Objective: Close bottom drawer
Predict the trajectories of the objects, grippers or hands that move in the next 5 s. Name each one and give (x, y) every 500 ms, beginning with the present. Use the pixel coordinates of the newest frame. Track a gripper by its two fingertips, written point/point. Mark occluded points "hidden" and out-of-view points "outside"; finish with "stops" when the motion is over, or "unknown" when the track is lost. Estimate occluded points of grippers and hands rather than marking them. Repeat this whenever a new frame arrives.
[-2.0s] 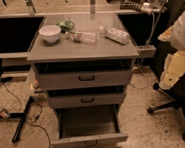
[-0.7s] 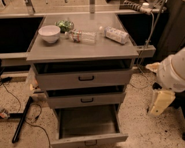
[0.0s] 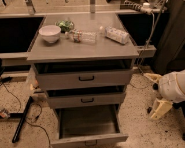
robot gripper with yellow fingers: (144, 75)/(151, 119) (142, 78)/(148, 122) (136, 89)/(138, 130) (131, 97)/(131, 136) (130, 100)/(129, 136) (129, 102)/(127, 137) (128, 104)/(126, 138) (123, 114)/(122, 134) (119, 124)/(119, 133) (118, 130)/(118, 133) (117, 134)/(118, 137)

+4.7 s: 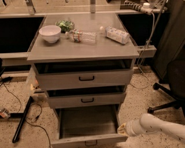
gray wooden drawer with black handle: (89, 127) (89, 127) (89, 127) (89, 127) (89, 127) (89, 127) (89, 125) (89, 121) (88, 117) (88, 114) (88, 114)
robot gripper with yellow fingers: (118, 130)/(118, 132) (117, 137)/(117, 139) (116, 140)/(116, 143) (114, 141)/(115, 143) (114, 139)/(114, 141) (114, 138)/(114, 140) (114, 135)/(114, 144) (113, 128)/(114, 146) (109, 121)/(109, 133) (105, 117)/(105, 121) (106, 113)/(105, 125)

